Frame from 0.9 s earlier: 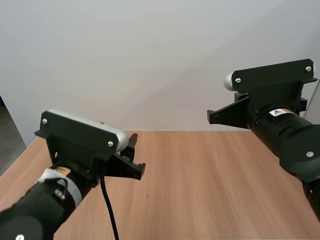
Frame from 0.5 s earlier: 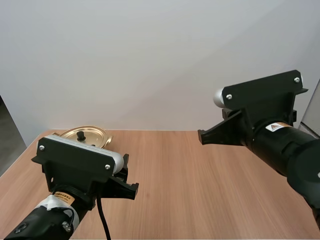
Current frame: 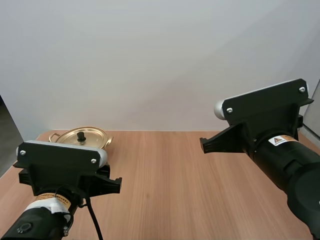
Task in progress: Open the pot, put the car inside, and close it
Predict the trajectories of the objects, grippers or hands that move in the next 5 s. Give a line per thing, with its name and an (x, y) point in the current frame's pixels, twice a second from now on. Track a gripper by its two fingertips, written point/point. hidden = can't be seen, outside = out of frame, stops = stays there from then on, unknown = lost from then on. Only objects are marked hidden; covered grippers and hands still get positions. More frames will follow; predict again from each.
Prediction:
robot's left gripper: (70, 155)/(104, 158) (63, 157)/(97, 153) (81, 155)/(81, 155) stops
robot's right gripper: (231, 115)/(231, 115) (236, 110)/(236, 110) (231, 115)/(231, 115) (226, 148)/(226, 148) (227, 166)/(227, 166) (229, 175)/(229, 175) stops

